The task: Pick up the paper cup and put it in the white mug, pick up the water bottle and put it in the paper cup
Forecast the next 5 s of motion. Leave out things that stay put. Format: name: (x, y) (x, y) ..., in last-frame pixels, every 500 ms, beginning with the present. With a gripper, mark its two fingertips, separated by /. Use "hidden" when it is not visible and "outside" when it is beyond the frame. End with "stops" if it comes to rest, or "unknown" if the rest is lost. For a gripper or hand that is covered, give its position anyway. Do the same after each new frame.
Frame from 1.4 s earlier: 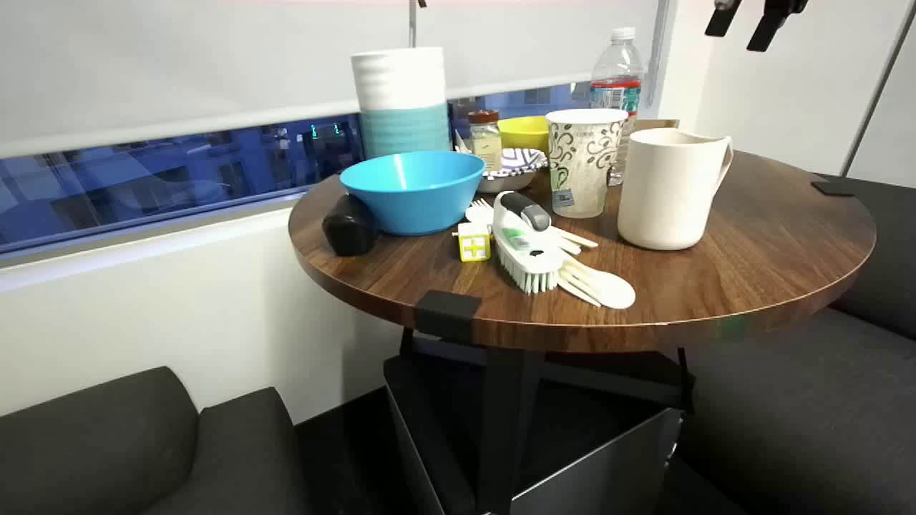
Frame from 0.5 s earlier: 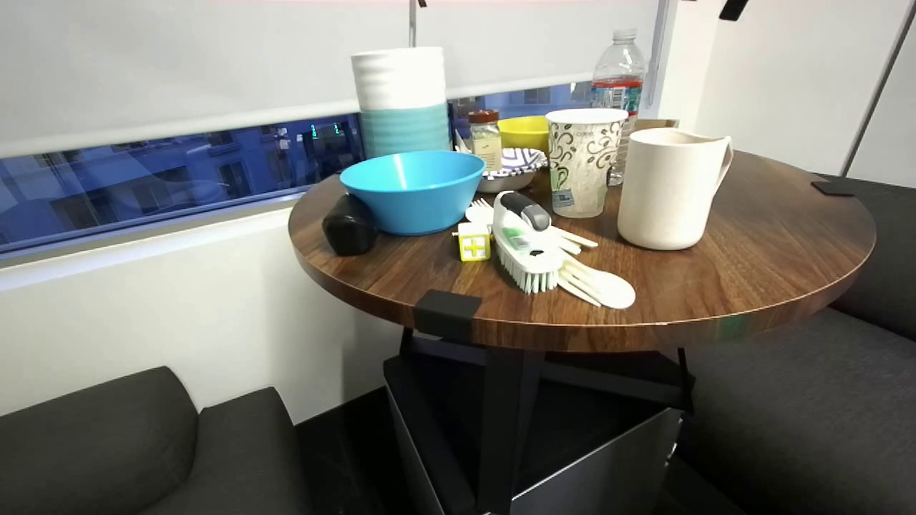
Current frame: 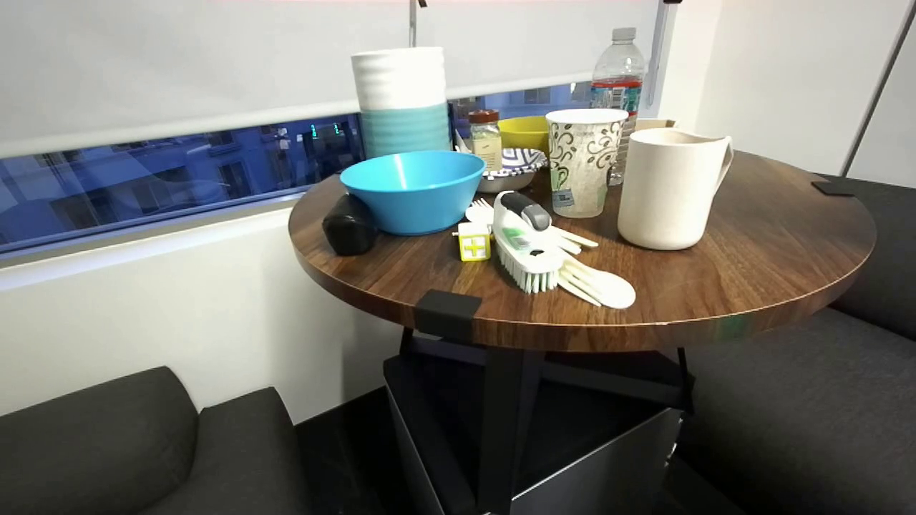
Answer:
patterned paper cup: (582, 162) (582, 162) (582, 162) (582, 162) (582, 162) (582, 162) (582, 162) (591, 158) (585, 139) (599, 67) (642, 35)
gripper: (672, 4)/outside (696, 16)/outside (689, 29)/(634, 11) (666, 63)/(612, 49) (672, 95)/(620, 85) (667, 107)/(610, 98) (648, 125)/(611, 120) (628, 128)/(622, 127) (618, 108)/(616, 108) (630, 25)/(628, 25) outside

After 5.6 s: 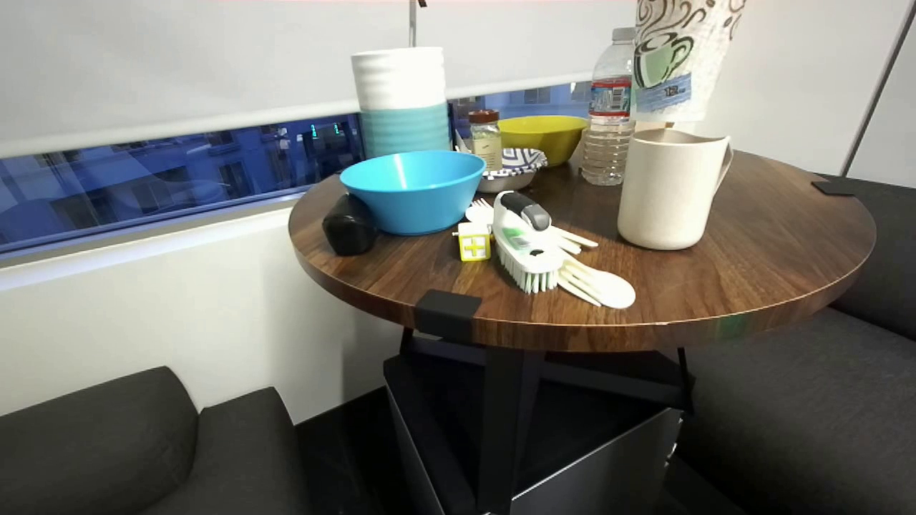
patterned paper cup: (686, 44) (694, 67) (678, 145) stops
gripper: (713, 1)/(711, 0) (716, 23)/(715, 22) (717, 33)/(708, 27) outside (695, 3)/outside (675, 29)/(621, 32) (658, 37)/(606, 40) (639, 52)/(608, 55) (632, 52)/(614, 54) (639, 44)/(607, 47) (636, 42)/(606, 44)

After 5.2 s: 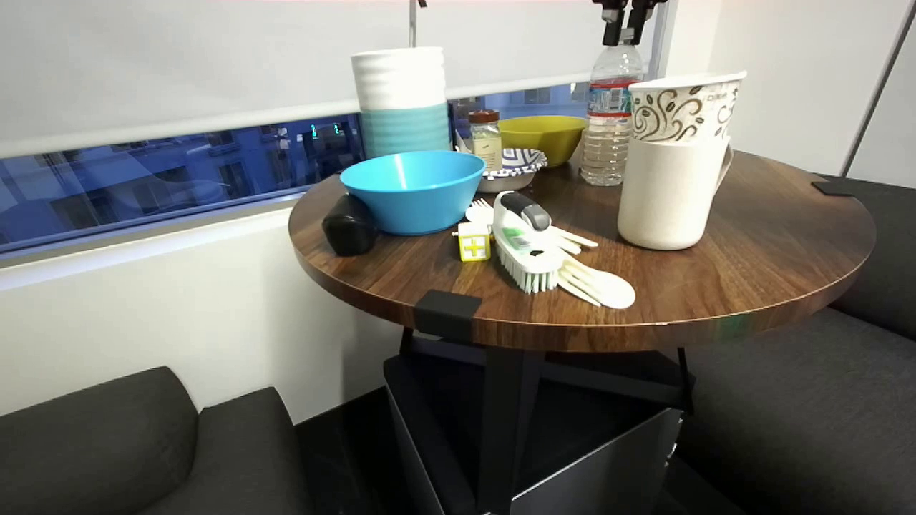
clear plastic water bottle: (611, 110) (616, 106) (651, 45) (658, 25) (662, 13) (665, 1) (693, 0) (697, 0) (692, 0) (690, 3) (682, 50)
gripper: (631, 45)/(612, 46) (636, 39)/(617, 40) outside outside outside outside outside outside outside outside outside

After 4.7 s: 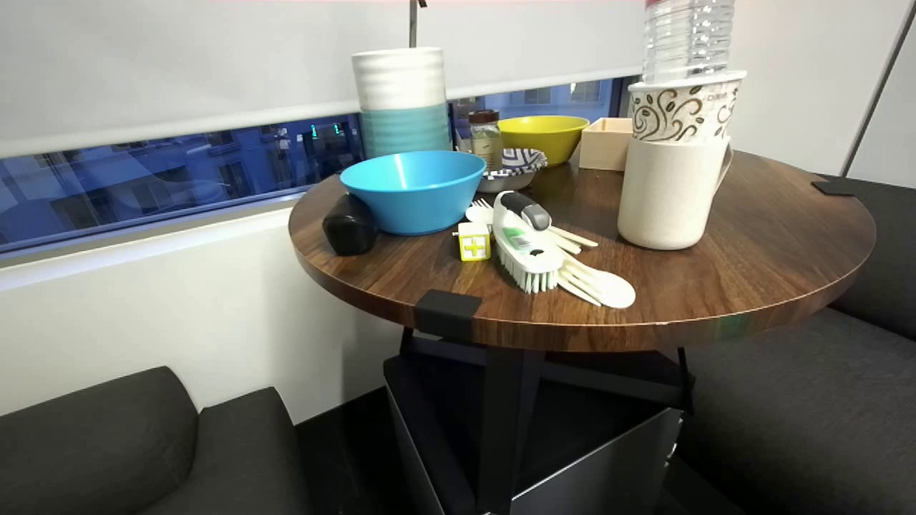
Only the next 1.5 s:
clear plastic water bottle: (690, 4) (678, 73) stops

